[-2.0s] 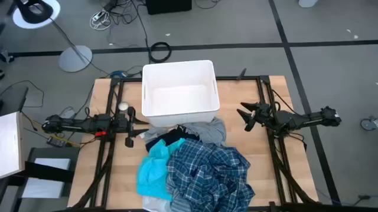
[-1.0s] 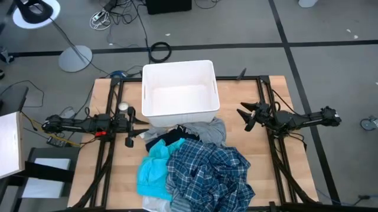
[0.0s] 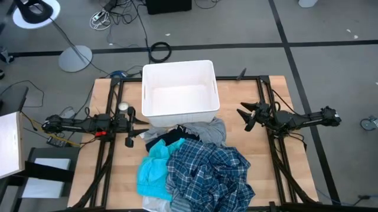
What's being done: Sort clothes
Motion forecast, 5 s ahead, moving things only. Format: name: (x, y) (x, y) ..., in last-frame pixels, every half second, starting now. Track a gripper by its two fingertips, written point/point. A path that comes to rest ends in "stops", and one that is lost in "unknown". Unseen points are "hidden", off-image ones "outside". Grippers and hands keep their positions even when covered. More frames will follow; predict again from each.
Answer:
robot's right gripper: (237, 109)/(240, 103) (237, 109)/(240, 103) (237, 109)/(240, 103) (237, 109)/(240, 103) (249, 98)/(247, 96) (263, 92)/(258, 89) (258, 88)/(259, 82) (245, 103)/(248, 94) (230, 134)/(232, 124) (214, 159)/(217, 150) (204, 158)/(205, 156)

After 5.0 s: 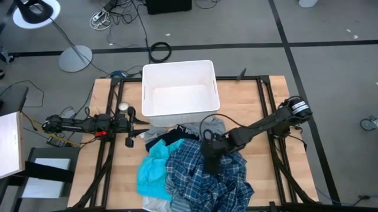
blue plaid shirt: (210, 175) (210, 168) (196, 128) (187, 108) (185, 113) (185, 120) (185, 118) (185, 117) (185, 117) (185, 117) (184, 110)
robot's right gripper: (204, 158)/(205, 156) (191, 128)/(191, 128) (179, 65)/(179, 65) (184, 19)/(184, 19) (181, 70)/(181, 70) (175, 96)/(178, 92) (182, 81)/(187, 75) (208, 101)/(213, 93) (207, 141)/(213, 133) (196, 149)/(200, 142) (175, 143)/(178, 136)

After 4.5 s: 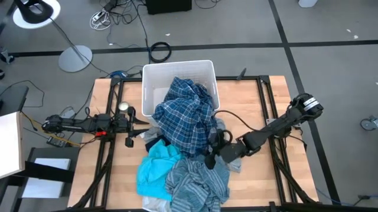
blue plaid shirt: (185, 117) (184, 110) (183, 103) (183, 102) (186, 105) (186, 105) (187, 105) (187, 105) (187, 104) (187, 99) (188, 96)
robot's right gripper: (196, 149)/(200, 142) (175, 143)/(178, 136) (163, 100)/(163, 99) (180, 35)/(180, 35) (179, 83)/(180, 83) (184, 102)/(187, 97) (181, 86)/(186, 79) (195, 97)/(199, 90) (178, 108)/(184, 104) (183, 112)/(189, 108) (183, 83)/(190, 80)

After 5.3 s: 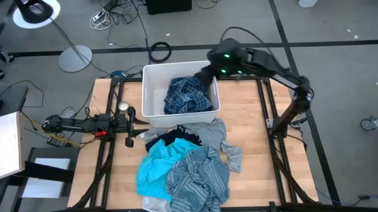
grey-blue striped shirt: (198, 181) (198, 181) (198, 181) (197, 181) (195, 175) (193, 158) (189, 97) (186, 56) (181, 71) (180, 89) (180, 96)
robot's right gripper: (195, 76)/(201, 71) (216, 119)/(220, 109) (206, 163)/(209, 153) (195, 171)/(198, 163) (191, 160)/(191, 159) (191, 124)/(192, 123) (191, 55)/(191, 54) outside (178, 48)/(178, 47) (180, 91)/(181, 90) (178, 105)/(180, 99)

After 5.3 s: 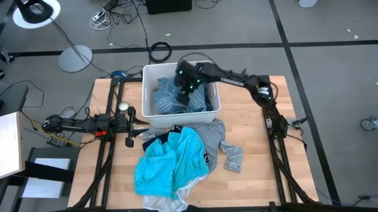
turquoise garment with white lining: (169, 169) (169, 169) (169, 169) (169, 169) (169, 169) (169, 169) (171, 164) (186, 124) (200, 84) (176, 65) (178, 85)
robot's left gripper: (149, 124)/(149, 130) (149, 124)/(149, 129) (149, 126)/(148, 128) (140, 117)/(140, 121) (165, 131)/(167, 136) (183, 146)/(186, 149) (197, 147)/(197, 147) (202, 116)/(202, 116) (180, 26)/(180, 26) outside (181, 47)/(181, 47)
robot's right gripper: (177, 100)/(181, 91) (193, 80)/(200, 75) (226, 87)/(234, 83) (231, 117)/(239, 109) (233, 152)/(240, 144) (235, 165)/(241, 158) (236, 164)/(241, 156) (235, 161)/(240, 153) (232, 159)/(238, 152) (229, 155)/(235, 148) (227, 152)/(234, 146)

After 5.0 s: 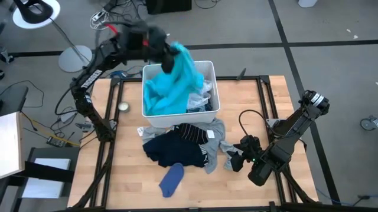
black striped sock: (193, 133) (193, 133) (193, 133) (193, 133) (193, 133) (193, 133) (192, 130) (188, 117) (194, 91) (198, 98) (199, 98)
robot's left gripper: (180, 52)/(180, 52) (179, 97)/(180, 98) (175, 107)/(180, 110) (169, 90)/(172, 96) (155, 100)/(158, 107) (152, 110)/(154, 118) (145, 114)/(147, 121) (145, 117)/(148, 124) (155, 131)/(158, 138) (166, 141)/(168, 149) (169, 147)/(169, 149)
robot's right gripper: (227, 152)/(234, 146) (225, 153)/(232, 147) (224, 154)/(231, 148) (221, 154)/(226, 148) (209, 143)/(213, 135) (198, 144)/(201, 135) (196, 136)/(196, 134) (186, 115)/(186, 114) (190, 84)/(191, 83) (192, 92)/(196, 84) (218, 114)/(221, 105)

